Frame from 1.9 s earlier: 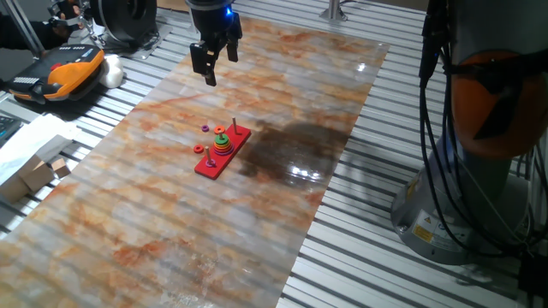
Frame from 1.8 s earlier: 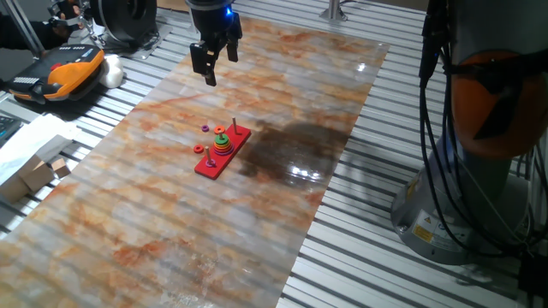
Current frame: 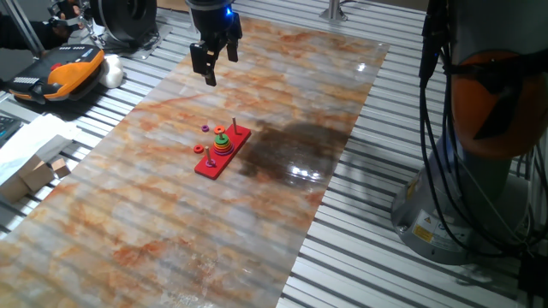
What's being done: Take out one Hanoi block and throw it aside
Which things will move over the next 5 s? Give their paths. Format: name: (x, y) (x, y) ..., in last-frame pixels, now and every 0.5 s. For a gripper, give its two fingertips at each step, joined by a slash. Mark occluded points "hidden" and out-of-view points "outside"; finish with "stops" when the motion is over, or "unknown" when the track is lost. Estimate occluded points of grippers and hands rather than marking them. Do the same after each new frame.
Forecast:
black robot gripper: (212, 85)/(234, 61) (215, 85)/(233, 66) (221, 81)/(229, 74) stops

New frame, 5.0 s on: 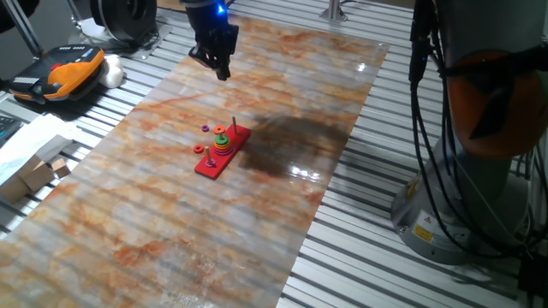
green ring: (222, 140) (222, 140) (222, 140) (222, 140) (222, 140) (222, 140) (222, 140) (221, 140) (219, 127) (215, 107) (205, 92)
black robot gripper: (223, 80)/(227, 76) (208, 100)/(221, 88) (204, 123)/(223, 104) (207, 138)/(226, 118) (209, 143)/(227, 125) (211, 146)/(227, 130) (214, 148)/(227, 134) (215, 147)/(226, 136) (214, 132)/(225, 124) (211, 110)/(222, 103) (204, 89)/(215, 82)

